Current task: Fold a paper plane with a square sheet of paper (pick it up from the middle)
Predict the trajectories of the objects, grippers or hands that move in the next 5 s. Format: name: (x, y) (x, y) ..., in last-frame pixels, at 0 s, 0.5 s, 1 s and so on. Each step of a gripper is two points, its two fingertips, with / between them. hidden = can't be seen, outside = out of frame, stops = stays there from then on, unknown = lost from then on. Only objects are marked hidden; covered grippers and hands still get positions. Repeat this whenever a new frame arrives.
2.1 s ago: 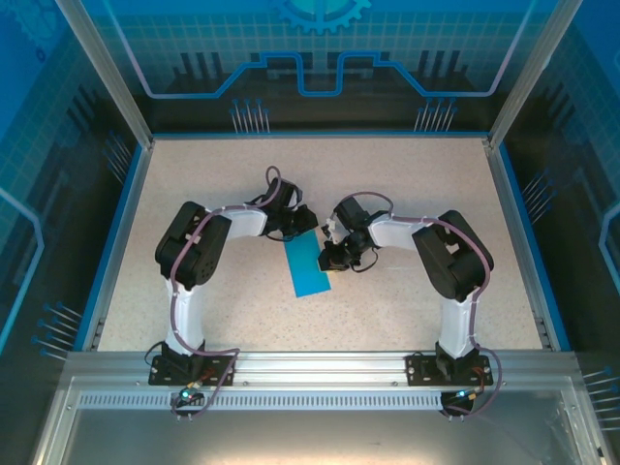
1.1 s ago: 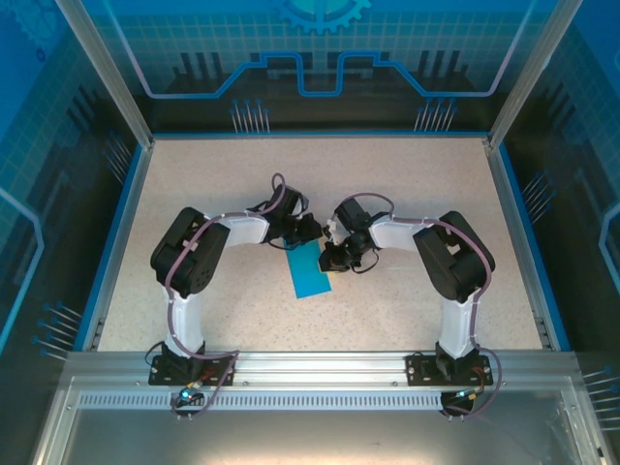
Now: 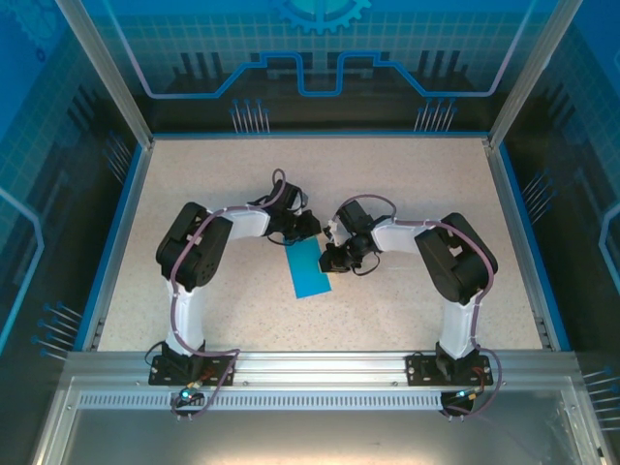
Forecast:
robot's left gripper: (315, 233)/(318, 232) (303, 220)/(309, 218) (267, 232)/(285, 223) (247, 266)/(271, 249) (262, 284)/(286, 267) (276, 298)/(297, 283) (277, 298)/(293, 286) (287, 291)/(302, 281) (288, 294)/(305, 283) (293, 293)/(311, 282) (293, 293)/(309, 284)
robot's right gripper: (323, 275)/(324, 275) (321, 276)/(323, 276) (305, 253)/(316, 251) (301, 253)/(314, 249) (306, 245)/(319, 247) (308, 244)/(319, 246) (314, 242)/(322, 242) (314, 238)/(325, 237) stops

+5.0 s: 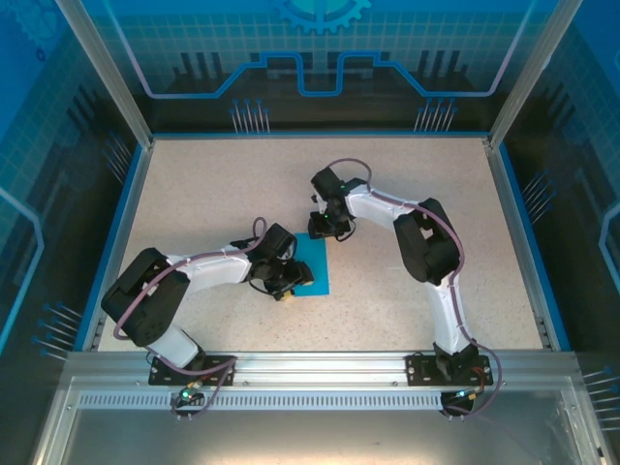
robot's left gripper: (294, 293)/(310, 284) (280, 283)/(294, 275) (263, 290)/(277, 280) (263, 289)/(277, 279) (266, 289)/(279, 279) (274, 287)/(287, 277) (282, 295)/(296, 286) (292, 294)/(303, 286) (298, 288)/(308, 282) (301, 291)/(311, 283) (302, 285)/(310, 280)
robot's right gripper: (314, 238)/(324, 237) (311, 255)/(326, 249) (303, 276)/(323, 263) (304, 276)/(321, 264) (308, 272)/(320, 265) (314, 268)/(320, 265) stops

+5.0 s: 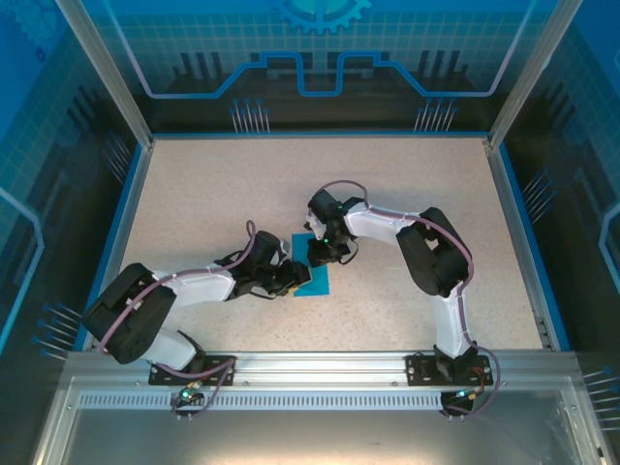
robot's left gripper: (302, 285)/(310, 280) (295, 286)/(296, 286) (292, 286)/(293, 286) (303, 279)/(311, 275) (307, 279)/(317, 272) (303, 281)/(311, 276) (310, 276)/(317, 271) (312, 274)/(321, 267) (313, 272)/(316, 270) stops
robot's right gripper: (315, 267)/(320, 265) (313, 265)/(319, 264) (312, 252)/(316, 252) (315, 253)/(319, 253) (316, 253)/(321, 253) (316, 254)/(321, 254) (316, 254)/(321, 254) (316, 254)/(321, 254) (317, 251)/(325, 251) (320, 260)/(330, 261) (320, 264)/(327, 264)

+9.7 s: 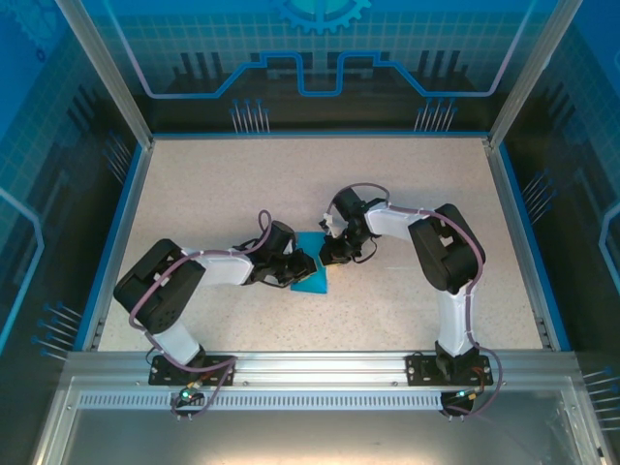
robot's right gripper: (323, 266)/(324, 266) (323, 266)/(325, 266) (323, 266)/(325, 266) (326, 262)/(332, 262) (321, 279)/(324, 279) (321, 286)/(324, 286) (324, 287)/(327, 287) (320, 290)/(323, 290) (323, 291)/(325, 291) (322, 290)/(325, 290) (324, 295)/(327, 295)

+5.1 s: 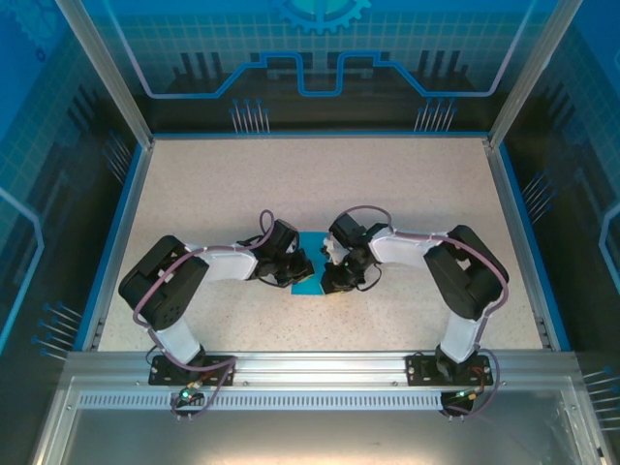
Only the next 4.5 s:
robot's left gripper: (309, 275)/(311, 274) (309, 275)/(311, 274) (308, 274)/(311, 273) (299, 264)/(302, 263) (289, 252)/(293, 249) (304, 261)/(307, 259) (305, 265)/(307, 264) stops
robot's right gripper: (325, 294)/(328, 293) (322, 289)/(325, 289) (323, 293)/(326, 292) (324, 293)/(327, 293) (324, 293)/(327, 293) (324, 293)/(327, 293) (324, 292)/(326, 291) (309, 272)/(311, 272) (312, 281)/(315, 281) (323, 295)/(325, 295)

